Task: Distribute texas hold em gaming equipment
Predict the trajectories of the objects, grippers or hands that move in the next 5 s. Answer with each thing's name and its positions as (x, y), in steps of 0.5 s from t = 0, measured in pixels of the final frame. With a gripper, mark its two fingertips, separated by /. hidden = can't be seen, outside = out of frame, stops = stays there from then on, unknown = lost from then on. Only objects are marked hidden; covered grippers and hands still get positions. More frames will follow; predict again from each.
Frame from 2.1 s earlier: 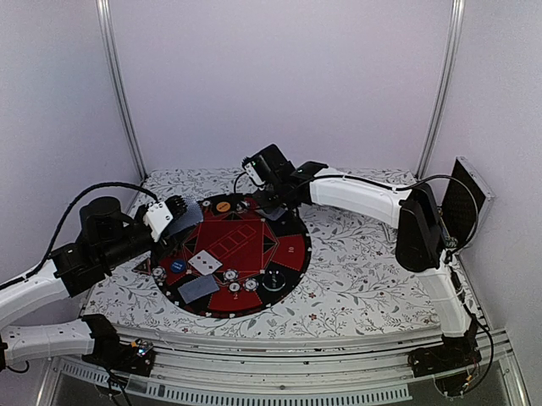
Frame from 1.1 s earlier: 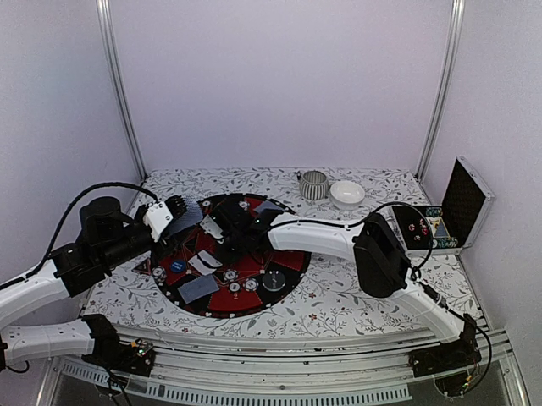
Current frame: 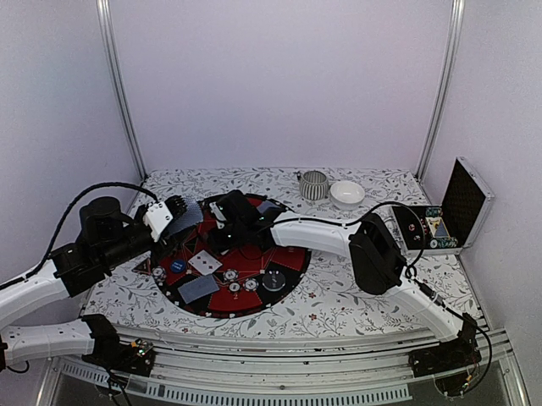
robot's right gripper: (210, 241)/(211, 241) (212, 244)/(213, 244) (217, 249)/(218, 249) (218, 249)/(218, 249) (214, 246)/(216, 246) (206, 242)/(218, 242) (233, 226)/(247, 224) (223, 192)/(234, 183) (189, 205)/(204, 198) (192, 213)/(207, 207) (196, 212)/(204, 208)

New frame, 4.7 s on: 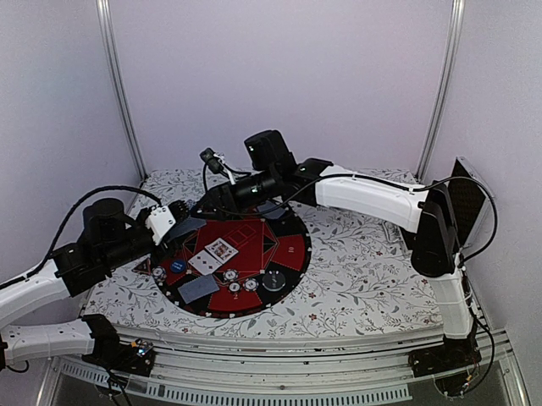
black number playing card: (186, 225) (188, 223) (193, 220) (202, 211) (198, 212) (198, 213) (198, 215) (194, 217) (190, 219) (192, 217) (194, 215)
blue-backed card deck: (185, 222) (186, 220) (189, 216) (195, 207) (193, 208) (192, 209) (192, 210) (189, 212) (187, 213) (187, 208) (188, 206)
robot's right gripper: (193, 213)/(206, 207) (197, 210)/(199, 209) (202, 205)/(203, 205) (213, 192)/(213, 191) (204, 196)/(204, 196) (205, 199)/(206, 199) (206, 201)/(206, 201) (196, 203)/(199, 202) (193, 204)/(200, 201) stops

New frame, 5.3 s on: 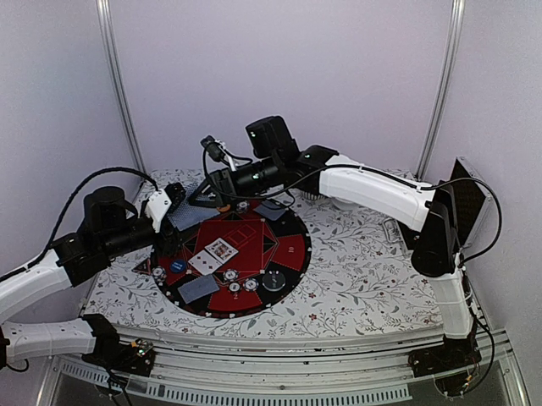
black number playing card: (194, 213) (193, 213) (193, 213) (193, 213) (193, 213) (193, 214) (196, 219) (202, 228) (209, 231) (244, 216) (254, 209)
robot's right gripper: (191, 201)/(203, 199) (196, 193)/(209, 192) (212, 193)/(222, 197) (211, 204)/(220, 210) (210, 204)/(215, 209) (210, 212)/(215, 216) (210, 216)/(214, 219) (211, 223)/(212, 223) (214, 222)/(215, 222) (247, 209)/(248, 209) (258, 202)/(259, 201)

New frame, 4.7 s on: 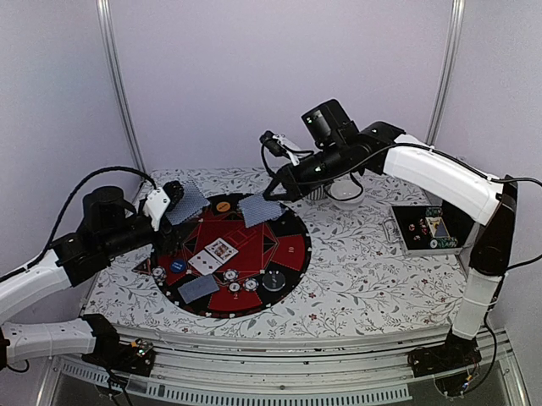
black number playing card: (260, 209) (252, 210) hidden (236, 230) (238, 233) stops
robot's right gripper: (264, 198)/(265, 198) (252, 204)/(252, 203) (239, 224)/(239, 223) (236, 233)/(236, 232) (238, 240)/(238, 239) (238, 243)/(238, 242) (243, 250)/(241, 239) (240, 233)/(240, 215) (234, 165)/(252, 139) (199, 192)/(215, 184) (187, 202)/(205, 193)

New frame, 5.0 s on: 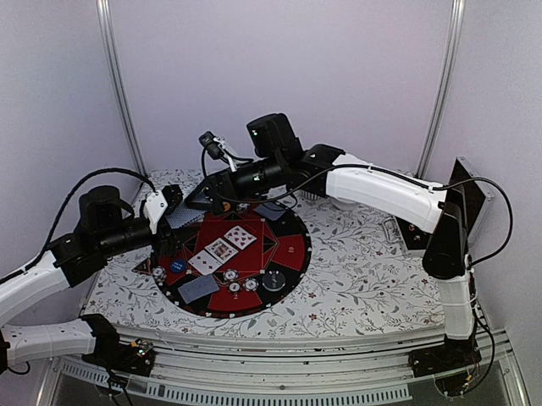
blue-backed card deck: (185, 208) (185, 207) (186, 206) (186, 208) (186, 210) (198, 209) (231, 200) (268, 193) (300, 194) stops
robot's left gripper: (188, 208)/(199, 227) (188, 208)/(199, 227) (187, 208)/(198, 226) (189, 208)/(199, 228) (189, 209)/(199, 228) (189, 211)/(199, 230) (183, 204)/(202, 236) (154, 208)/(186, 214) (116, 253)/(145, 244) (126, 272)/(152, 262) (129, 271)/(151, 261)
robot's right gripper: (188, 202)/(205, 194) (189, 204)/(207, 195) (217, 160)/(236, 149) (196, 195)/(209, 188) (183, 209)/(193, 207) (185, 215)/(187, 215) (204, 213)/(206, 213) (288, 185)/(290, 185) (304, 196)/(305, 196) stops

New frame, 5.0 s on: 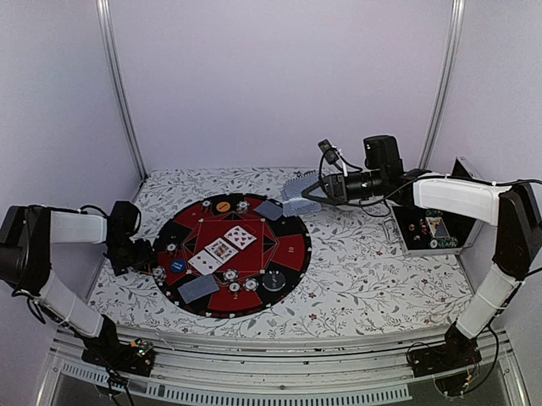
dark triangular marker: (143, 268) (143, 268) (143, 268) (143, 268) (143, 268) (143, 268) (143, 268) (143, 268) (143, 268) (140, 260) (149, 237)
robot's left gripper: (129, 271)/(151, 261) (129, 270)/(149, 261) (130, 274)/(149, 263) (130, 273)/(146, 264) (129, 271)/(144, 263) (123, 262)/(144, 252) (129, 276)/(152, 268) (131, 274)/(151, 266) (132, 272)/(149, 266) (129, 268)/(146, 262) (134, 236)/(151, 231)

